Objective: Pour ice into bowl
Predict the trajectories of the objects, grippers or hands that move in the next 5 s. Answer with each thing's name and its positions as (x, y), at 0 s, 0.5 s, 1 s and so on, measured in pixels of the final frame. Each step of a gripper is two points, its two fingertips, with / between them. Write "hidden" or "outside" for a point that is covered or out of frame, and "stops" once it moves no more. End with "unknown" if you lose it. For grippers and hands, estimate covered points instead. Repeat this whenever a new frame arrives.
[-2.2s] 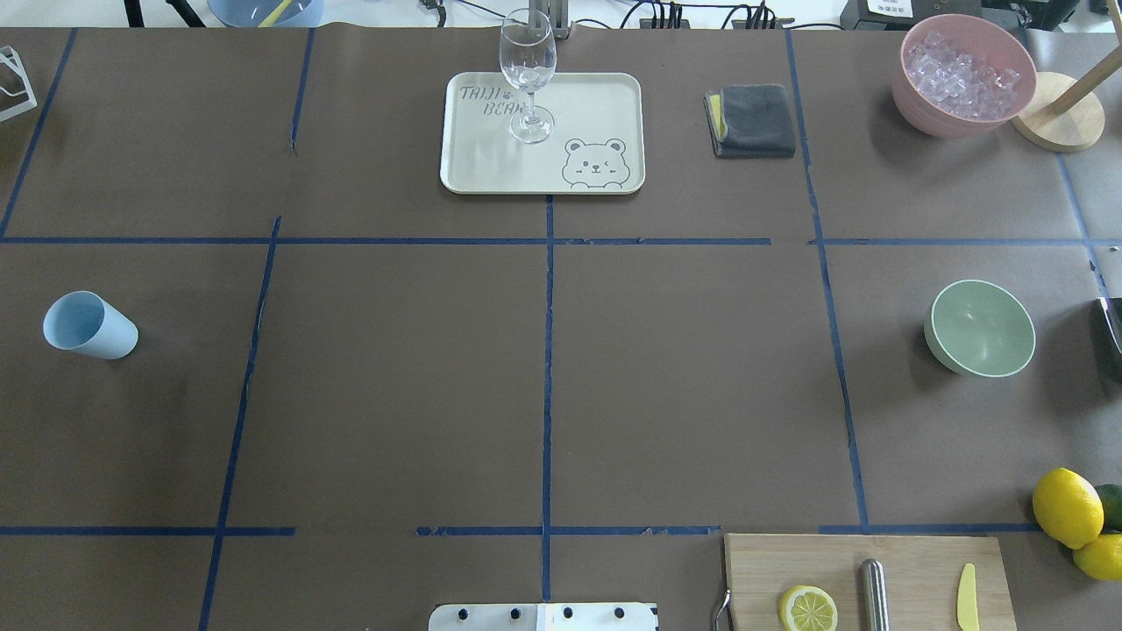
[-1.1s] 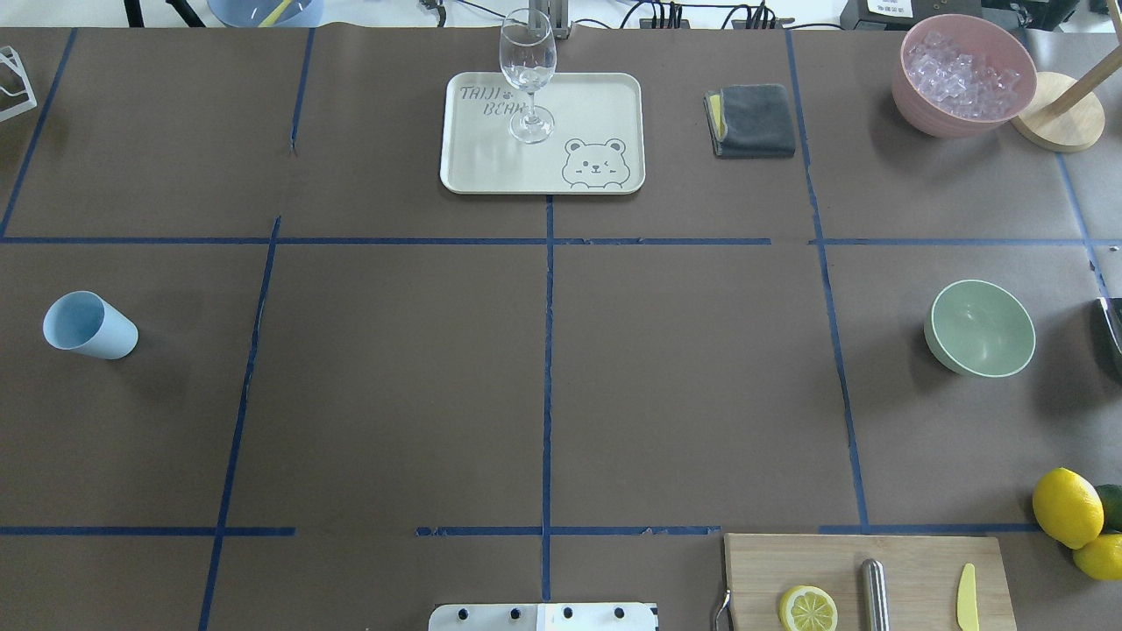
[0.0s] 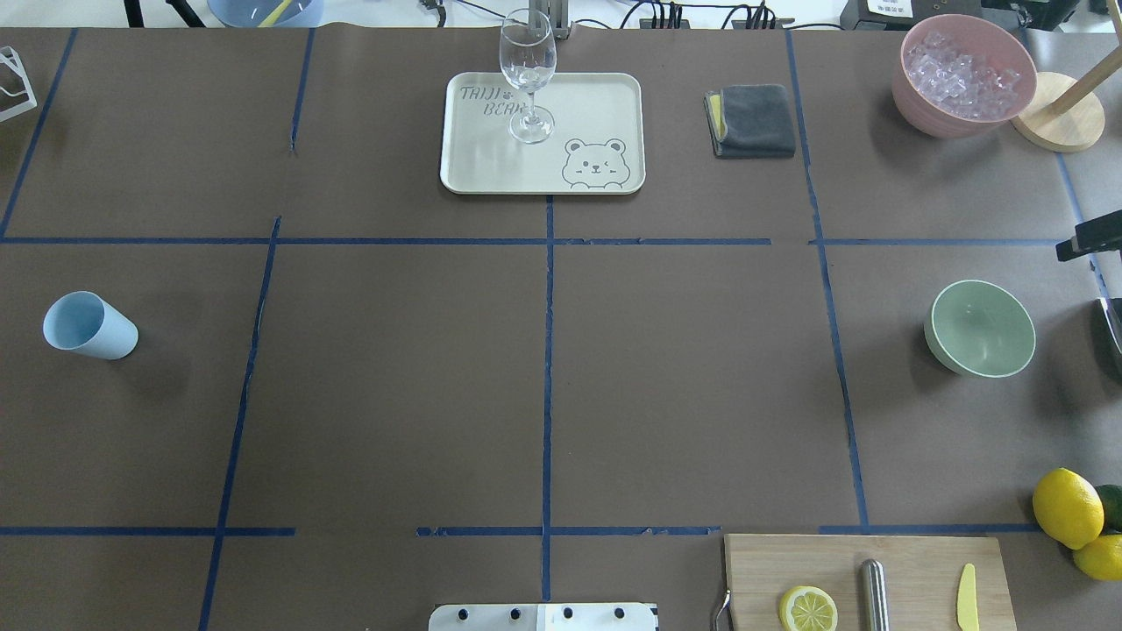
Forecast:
light blue cup: (91, 326) (91, 326) (91, 326) (91, 326) (91, 326) (91, 326) (91, 326) (92, 324) (94, 321) (96, 318) (90, 289)
green bowl: (980, 328) (980, 328) (978, 326) (964, 313) (929, 285) (824, 240) (682, 245) (603, 263) (576, 280) (550, 299) (489, 311)
robot's left gripper: outside outside outside outside outside outside/(53, 312) (31, 340)/(102, 336) (71, 334)/(138, 330) (71, 332)/(138, 328) (77, 328)/(141, 324) (86, 300)/(134, 298)
robot's right gripper: (1036, 279)/(1095, 286) (1007, 323)/(1060, 330) (995, 331)/(1035, 337) (996, 330)/(999, 331) (961, 295)/(963, 296) (818, 256)/(821, 258) (688, 265)/(691, 266) (643, 284)/(646, 285) (627, 295)/(630, 296) (599, 314)/(603, 315) (547, 324)/(550, 324)

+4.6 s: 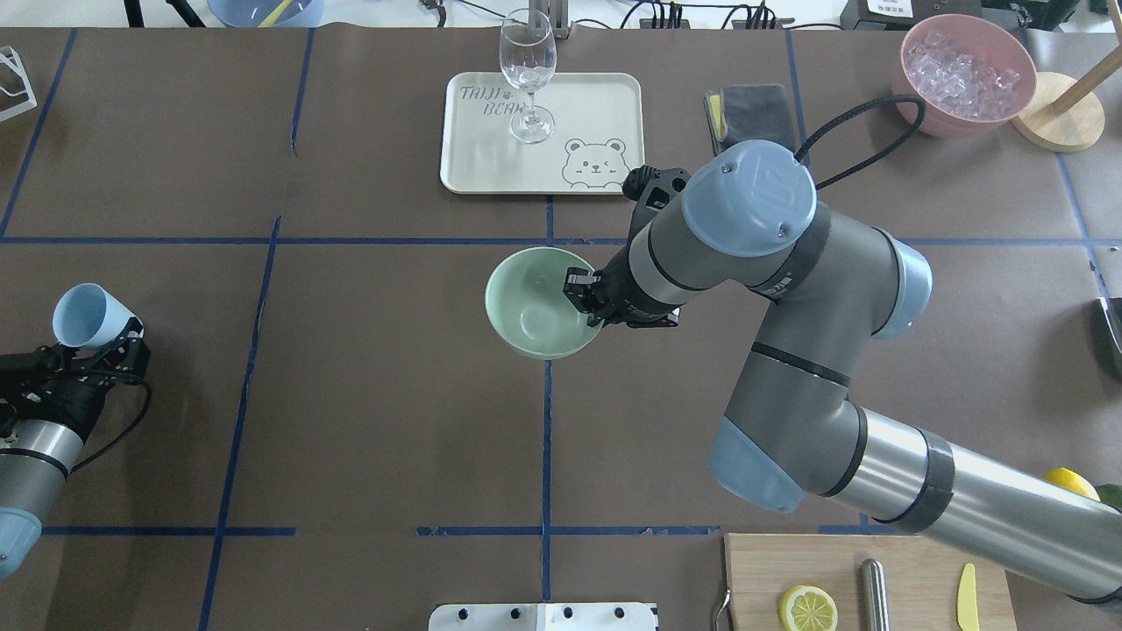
light blue cup: (96, 317) (88, 281) (78, 248) (70, 233) (93, 214) (150, 220) (214, 240) (279, 260) (289, 270) stops
green bowl: (543, 303) (473, 314) (410, 326) (398, 339) stops
portion of ice cubes: hidden hidden hidden hidden hidden hidden hidden hidden hidden (351, 303) (396, 341)
single ice cube: hidden hidden hidden hidden hidden hidden hidden hidden hidden (373, 314) (499, 317)
robot's left gripper: (84, 325)/(141, 321) (83, 288)/(133, 286) (74, 255)/(127, 256) (60, 231)/(118, 237) (79, 210)/(141, 223) (157, 214)/(216, 231) (235, 239)/(287, 260) (246, 239)/(288, 265) (271, 244)/(290, 274) (280, 240)/(278, 268) (286, 243)/(274, 269)
robot's right gripper: (592, 318)/(595, 319) (528, 325)/(531, 326) (461, 336)/(464, 337) (429, 340)/(453, 344) (444, 294)/(514, 310) (539, 280)/(608, 294) (553, 278)/(622, 291) (559, 279)/(626, 292) stops

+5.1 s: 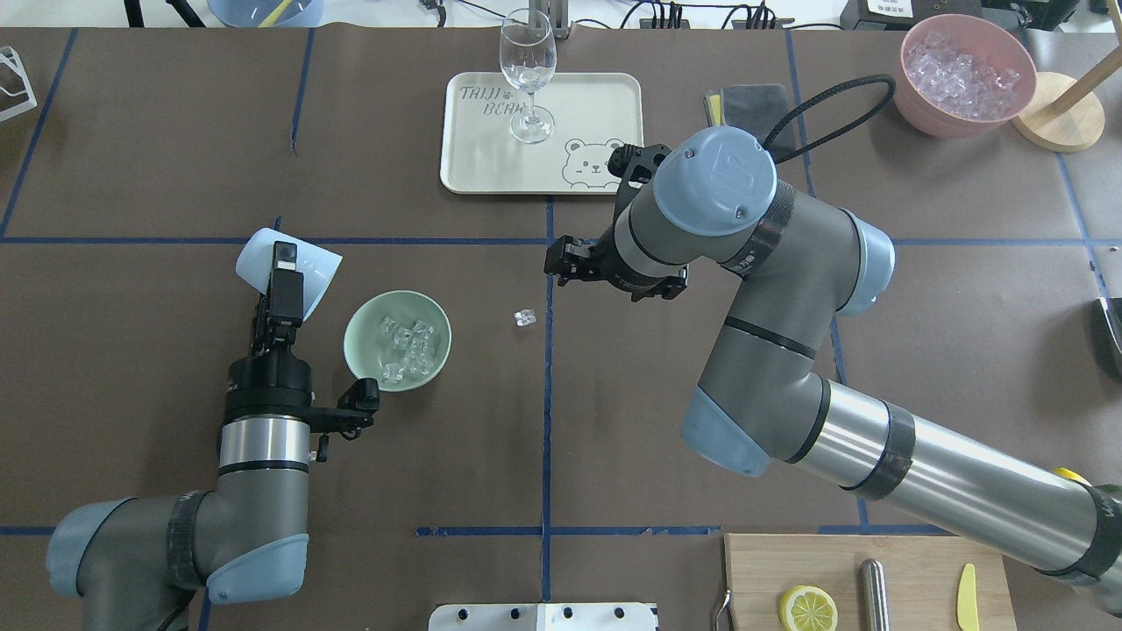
light blue cup: (287, 272) (290, 274) (300, 276) (309, 279) (319, 282) (258, 290) (175, 288) (105, 271) (71, 250) (61, 248) (49, 258)
green bowl: (398, 340) (398, 340) (398, 340) (398, 340) (398, 340) (398, 340) (398, 340) (398, 340) (398, 340) (387, 340) (375, 336)
portion of ice cubes: (405, 349) (403, 349) (403, 349) (403, 349) (403, 349) (403, 349) (403, 349) (403, 349) (403, 349) (394, 350) (379, 348)
single ice cube: (524, 317) (628, 310) (628, 310) (628, 310) (628, 310) (628, 310) (628, 310) hidden hidden (628, 310) (628, 310)
robot's left gripper: (286, 244)/(274, 270) (287, 245)/(275, 271) (285, 240)/(277, 268) (286, 238)/(295, 271) (297, 253)/(319, 293) (246, 273)/(291, 310) (160, 286)/(215, 313) (70, 267)/(131, 286) (51, 257)/(113, 269) (49, 260)/(109, 264) (37, 273)/(94, 273)
robot's right gripper: (563, 279)/(630, 293) (562, 279)/(630, 293) (560, 279)/(628, 293) (556, 279)/(624, 294) (554, 279)/(622, 293) (547, 281)/(615, 295) (504, 291)/(573, 306) (449, 306)/(518, 319) (405, 332)/(471, 340) (418, 345)/(447, 347) (426, 339)/(430, 339)

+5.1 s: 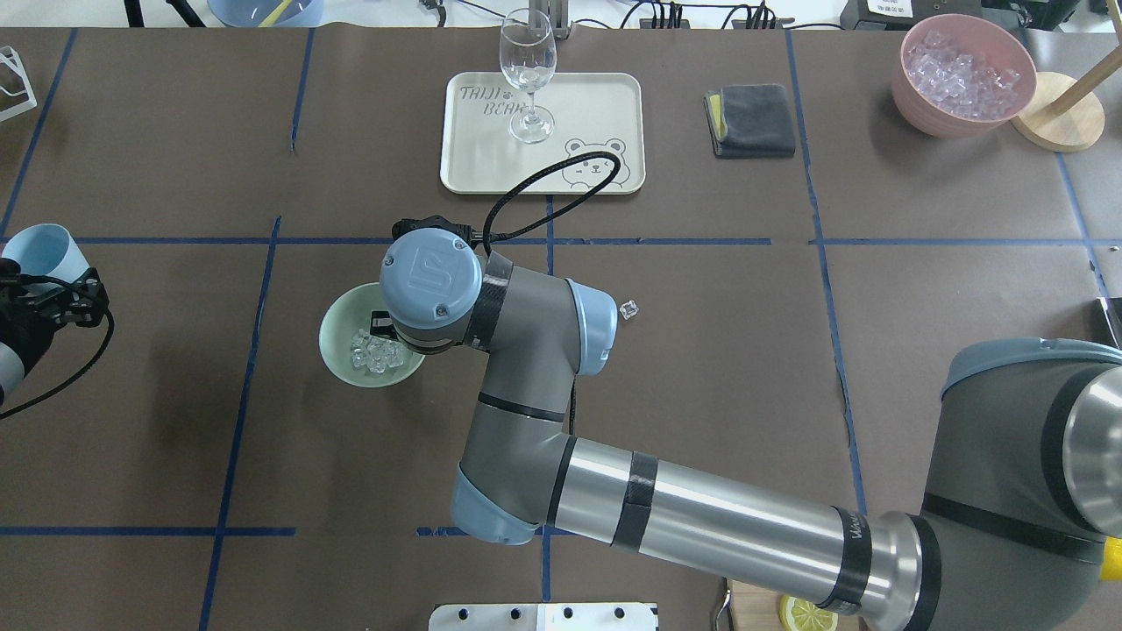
light blue cup: (47, 259) (58, 280) (77, 298) (93, 306) (97, 311) stops
green bowl: (373, 335) (433, 304) (508, 276) (564, 261) (601, 266) (668, 292) (767, 315) (886, 318) (952, 329) (976, 338) (989, 344)
portion of ice cubes: (377, 347) (433, 320) (504, 294) (554, 280) (589, 285) (654, 310) (748, 331) (863, 333) (929, 344) (956, 352) (971, 356)
robot's left gripper: (34, 273)/(91, 272) (50, 294)/(102, 288) (69, 310)/(119, 304) (88, 314)/(137, 308) (76, 318)/(142, 306) (43, 309)/(114, 298) outside/(82, 263) outside/(67, 213) outside/(59, 192) outside/(55, 190) outside/(16, 160)
robot's right gripper: (429, 336)/(432, 336) (494, 307)/(498, 308) (569, 283)/(572, 283) (615, 273)/(618, 274) (641, 273)/(644, 273) (713, 300)/(716, 300) (803, 319)/(806, 319) (927, 310)/(930, 310) (990, 330)/(994, 330) (1018, 341)/(1053, 337) (1117, 319)/outside

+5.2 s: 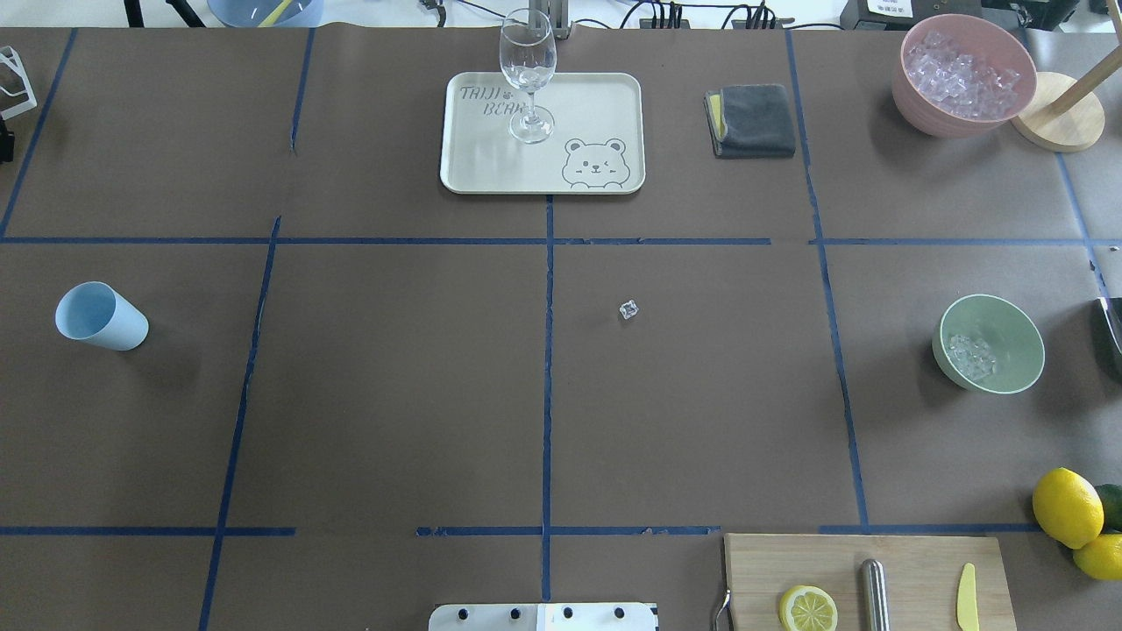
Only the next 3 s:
robot's left gripper: outside/(7, 141) outside outside outside stops

